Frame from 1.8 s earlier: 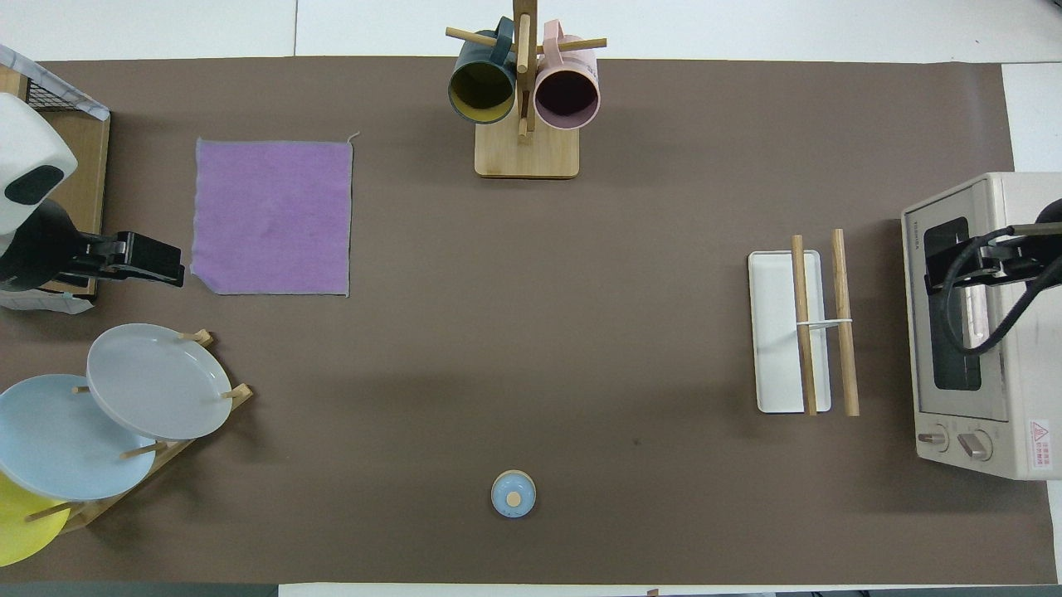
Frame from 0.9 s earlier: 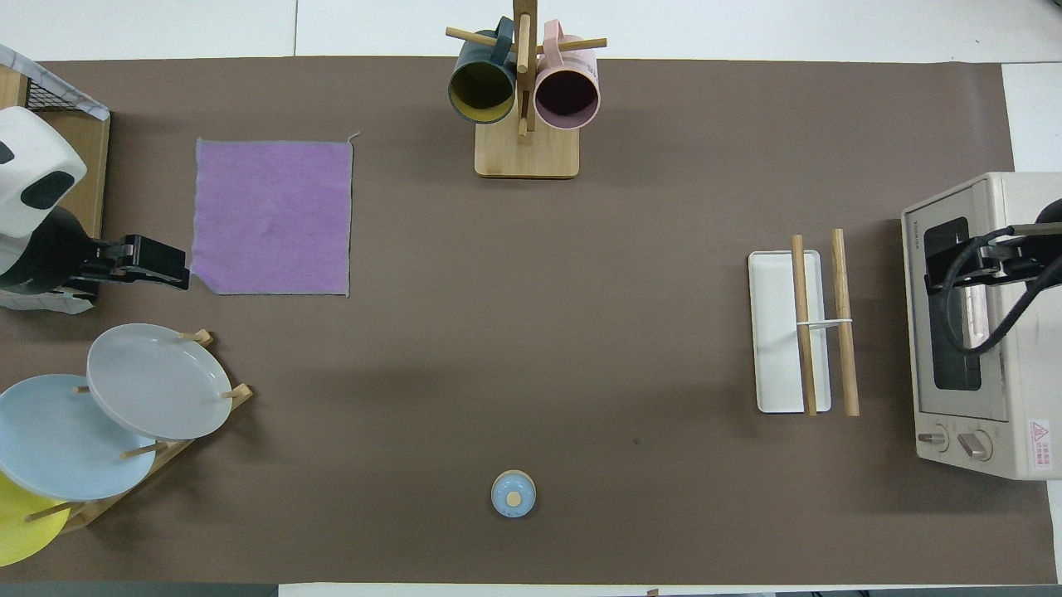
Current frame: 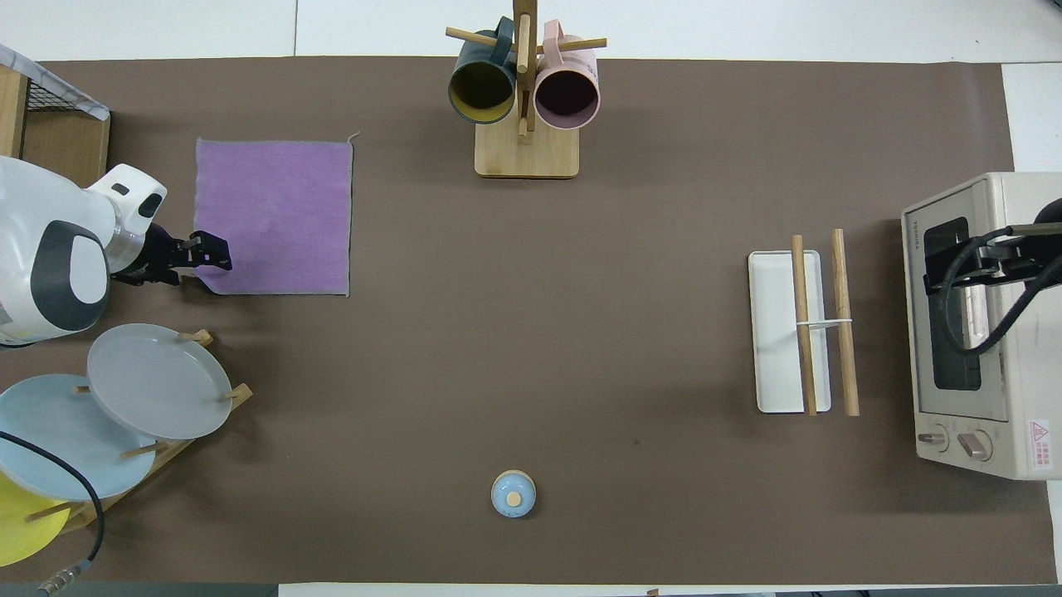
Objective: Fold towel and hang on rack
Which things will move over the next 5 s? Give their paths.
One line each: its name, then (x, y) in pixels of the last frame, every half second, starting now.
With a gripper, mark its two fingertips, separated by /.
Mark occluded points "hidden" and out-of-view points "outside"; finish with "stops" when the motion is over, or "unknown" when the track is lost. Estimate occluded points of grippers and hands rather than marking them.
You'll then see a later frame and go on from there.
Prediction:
purple and grey towel: (272, 217) (272, 217) (272, 217) (287, 220) (307, 226) (330, 240) stops
robot's left gripper: (225, 260)/(174, 275) (220, 264)/(182, 275) (203, 270)/(195, 273) (200, 268)/(199, 268) (287, 260)/(286, 260) (366, 304)/(365, 304) (365, 294)/(332, 289) (322, 272)/(261, 273) (330, 287)/(283, 299) (334, 288)/(295, 300) (337, 287)/(305, 297)

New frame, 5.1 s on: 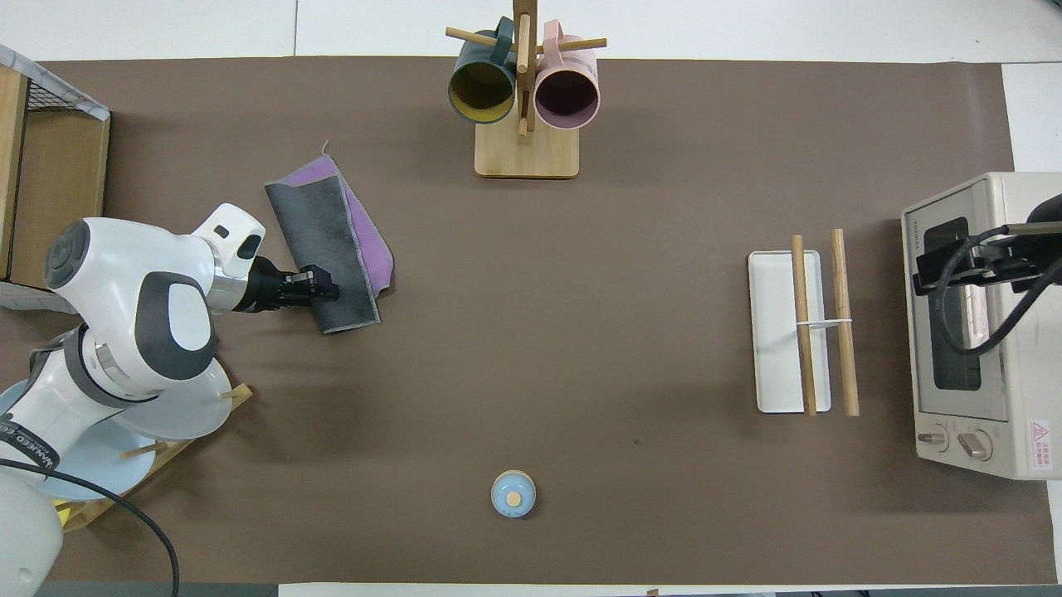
purple and grey towel: (332, 244) (333, 244) (334, 237) (343, 250) (389, 279) (470, 300) (523, 315) (553, 330) (564, 336) stops
robot's left gripper: (335, 287)/(308, 296) (324, 293)/(323, 294) (321, 275)/(320, 276) (315, 248)/(314, 249) (379, 255)/(378, 256) (469, 272)/(470, 274) (538, 297)/(539, 299) (577, 314)/(578, 315) stops
robot's right gripper: (1012, 281)/(921, 284) (1012, 281)/(921, 284) (1012, 281)/(921, 284) (992, 285)/(905, 286) (872, 286)/(805, 254) (772, 293)/(737, 222) (687, 283)/(685, 190) (647, 320)/(644, 231) (632, 344)/(624, 256) (635, 360)/(623, 274) (626, 363)/(610, 285)

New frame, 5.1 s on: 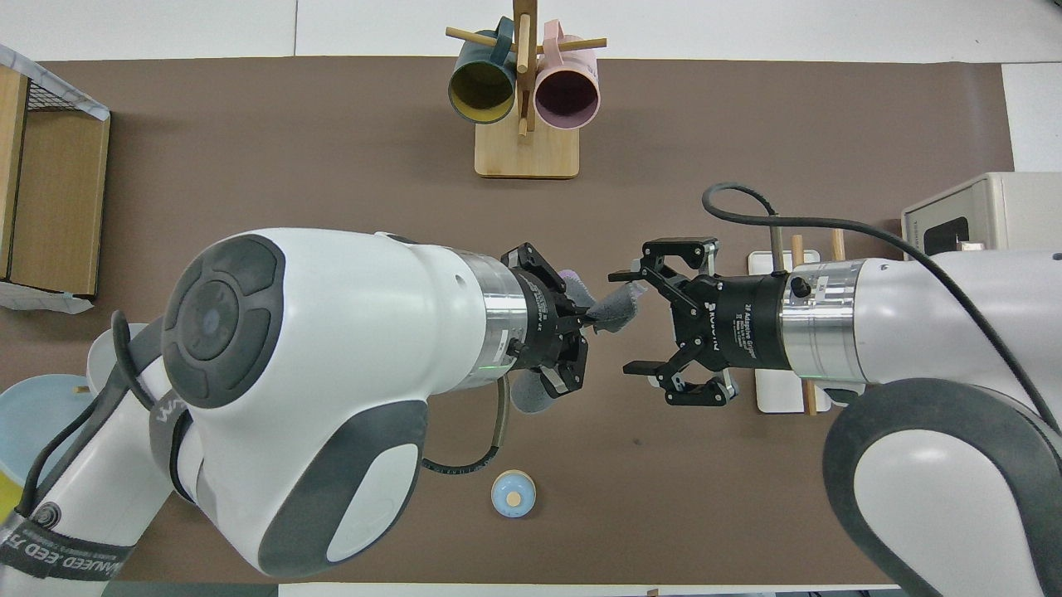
purple and grey towel: (561, 335) (558, 335) (600, 327) (678, 349) (790, 329) (820, 323) (842, 328) (840, 330) (823, 332) stops
robot's left gripper: (581, 314)/(581, 316) (580, 315)/(581, 316) (569, 299)/(582, 334) (518, 270)/(546, 353) (362, 210)/(365, 291) (277, 199)/(248, 272) (219, 210)/(155, 256) (158, 247)/(69, 258) (160, 268)/(71, 272) (173, 264)/(83, 265) (171, 262)/(81, 263)
robot's right gripper: (625, 361)/(609, 287) (611, 331)/(608, 321) (614, 328)/(614, 327) (705, 326)/(704, 325) (821, 313)/(819, 312) (898, 312)/(896, 312) (935, 329)/(933, 329) (928, 332)/(927, 332) (951, 330)/(913, 332) (993, 316)/(921, 321) (1041, 302)/(955, 313)

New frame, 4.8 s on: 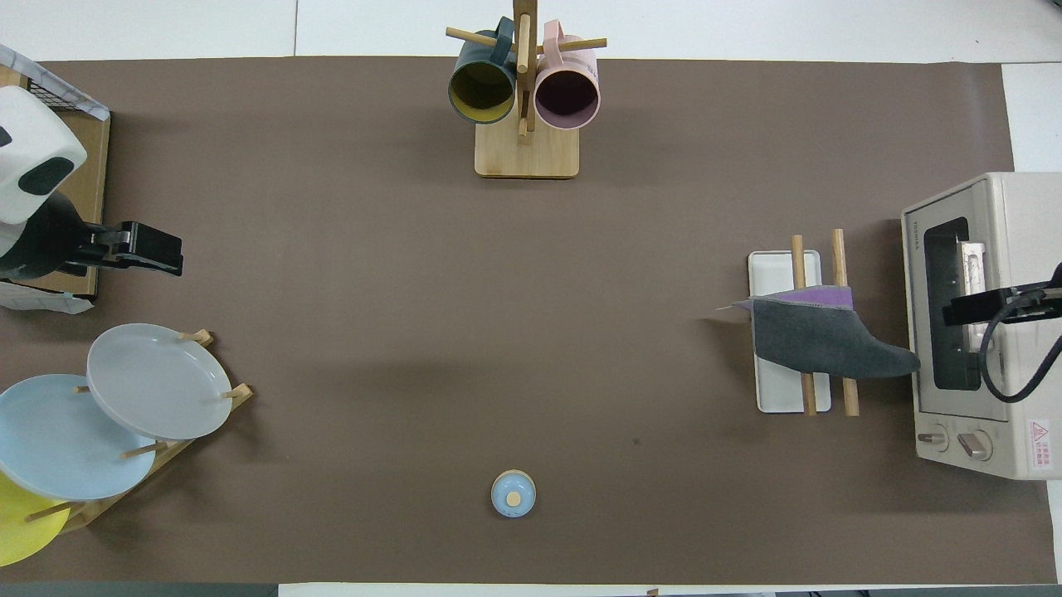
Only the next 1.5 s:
robot's right gripper: (1047, 303)/(965, 312) (1033, 292)/(944, 302) (1037, 283)/(948, 291) (1038, 285)/(948, 291)

